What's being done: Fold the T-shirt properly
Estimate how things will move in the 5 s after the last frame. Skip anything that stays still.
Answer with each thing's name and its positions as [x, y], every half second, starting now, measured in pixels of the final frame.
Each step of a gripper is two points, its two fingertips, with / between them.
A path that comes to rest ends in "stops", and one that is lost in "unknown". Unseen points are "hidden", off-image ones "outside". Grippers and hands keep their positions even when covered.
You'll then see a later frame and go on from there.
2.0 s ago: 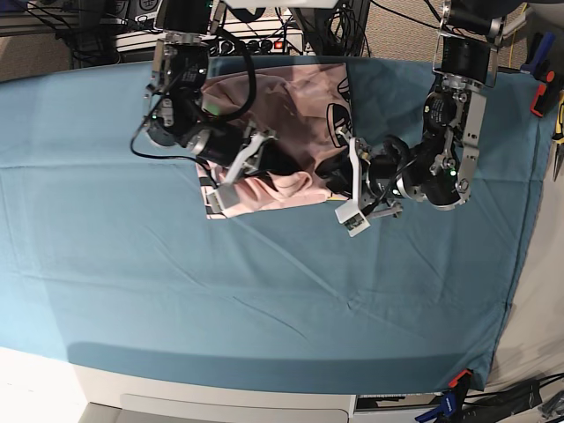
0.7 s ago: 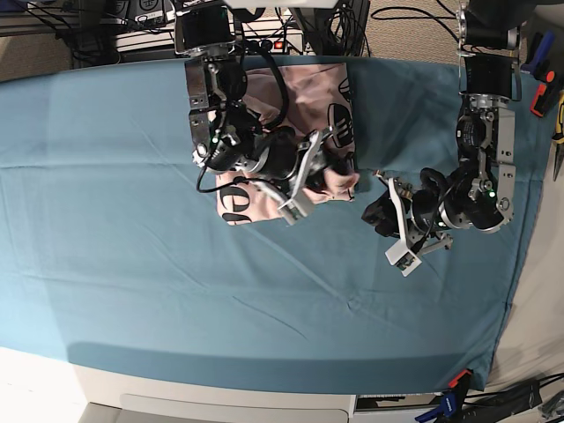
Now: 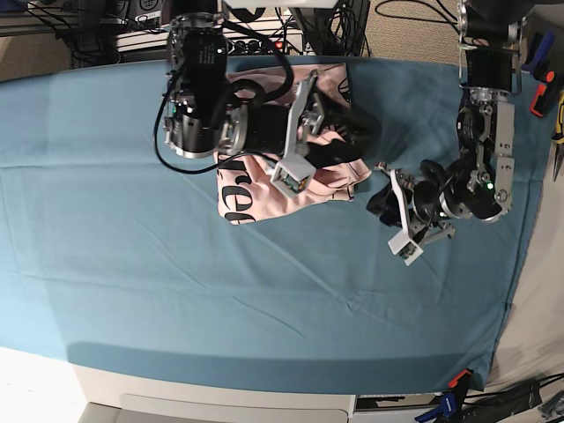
robot's left gripper: [382, 220]/[371, 210] [381, 205]/[370, 196] stops
robot's right gripper: [364, 123]/[353, 144] [277, 177]/[276, 177] [278, 152]/[277, 153] [337, 90]/[336, 90] [332, 110]/[331, 110] [224, 169]/[223, 170] [238, 163]/[237, 163] [249, 162]/[248, 162] [301, 128]/[300, 128] [328, 109]/[328, 109] [341, 115]/[335, 125]

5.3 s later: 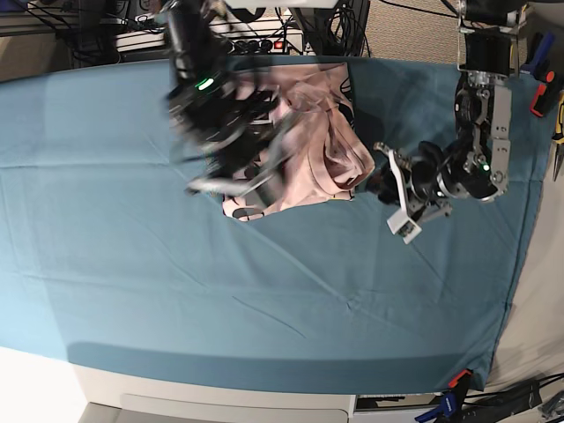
pink T-shirt with black lettering: [288, 138] [288, 138] [288, 138] [287, 135] [285, 137] [285, 137] [285, 137] [285, 137] [289, 158] [286, 173] [299, 170]
robot's left gripper: [380, 200]/[369, 190] [416, 195]/[397, 181] [413, 161]/[393, 147] [401, 121]/[383, 105] [383, 111]/[363, 96] [360, 108]/[339, 95] [337, 103]/[316, 89] [333, 105]/[330, 103] [356, 135]/[353, 134] [349, 181]/[347, 179] [360, 222]/[358, 220]
robot's right gripper: [280, 175]/[260, 188] [232, 219]/[215, 223] [249, 229]/[240, 227] [258, 205]/[247, 206] [247, 200]/[239, 200] [244, 197]/[242, 197] [244, 197]/[242, 197] [243, 197]/[243, 197] [227, 209]/[226, 209] [224, 188]/[224, 188] [240, 124]/[240, 124]

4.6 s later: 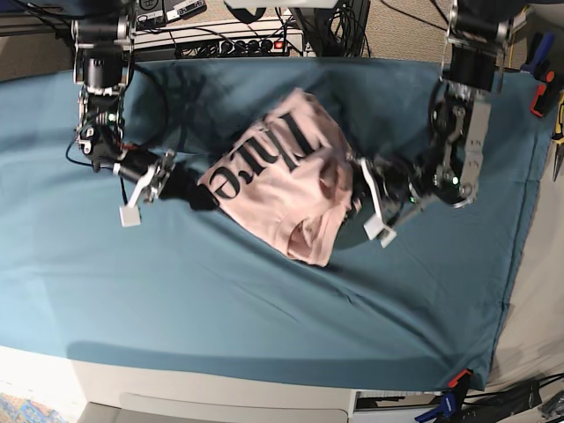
pink T-shirt with black lettering: [285, 176] [303, 168] [310, 165] [315, 163] [316, 169] [316, 179] stops
robot's left gripper: [354, 193]/[352, 192] [360, 223]/[357, 221] [358, 223]/[355, 222] [351, 222]/[349, 221] [351, 229]/[349, 227] [362, 245]/[343, 234] [367, 265]/[347, 254] [400, 285]/[380, 273] [408, 282]/[390, 272] [361, 226]/[360, 225] [365, 229]/[351, 217]
robot's right gripper: [226, 177]/[226, 177] [246, 110]/[246, 110] [276, 94]/[275, 94] [272, 99]/[272, 99] [270, 110]/[270, 110] [271, 125]/[263, 132] [270, 174]/[261, 182] [261, 191]/[251, 199] [208, 202]/[194, 207] [244, 187]/[244, 188] [269, 163]/[269, 163]

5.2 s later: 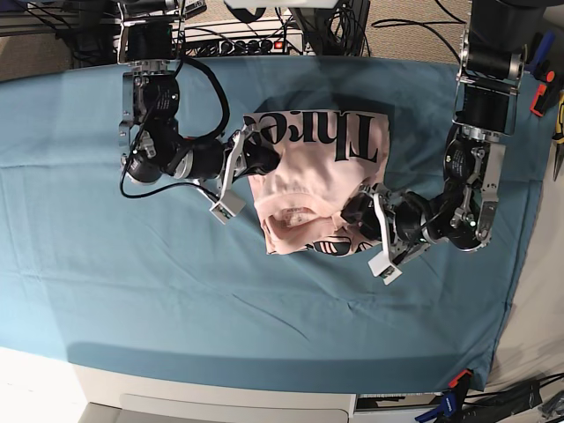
robot's left gripper: [362, 233]/[345, 219] [354, 229]/[338, 215] [352, 220]/[336, 206] [358, 227]/[341, 211] [366, 264]/[348, 246] [372, 277]/[353, 259] [377, 309]/[358, 291] [409, 308]/[389, 292] [439, 295]/[419, 280] [499, 239]/[483, 231] [498, 99]/[480, 89]
robot's right gripper: [271, 155]/[271, 155] [260, 153]/[260, 153] [260, 153]/[260, 153] [260, 153]/[260, 153] [261, 151]/[260, 151] [261, 149]/[260, 149] [261, 149]/[260, 149] [265, 178]/[264, 178] [210, 223]/[210, 223] [96, 172]/[96, 172] [79, 76]/[79, 76]

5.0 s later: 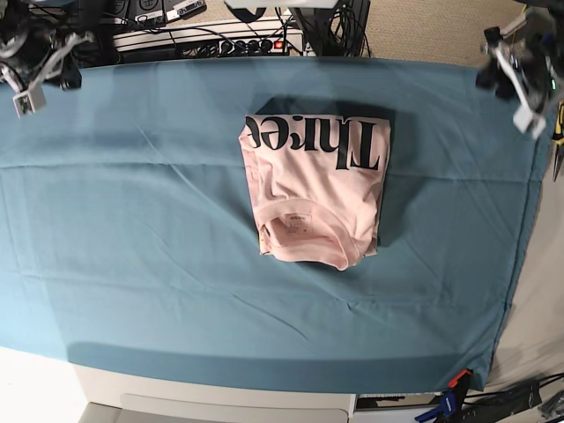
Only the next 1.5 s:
robot's left gripper: [498, 99]/[480, 89] [472, 9]/[456, 4] outside outside
robot's right gripper: [79, 76]/[79, 76] [100, 39]/[100, 39] [140, 9]/[139, 8] [168, 14]/[168, 14]

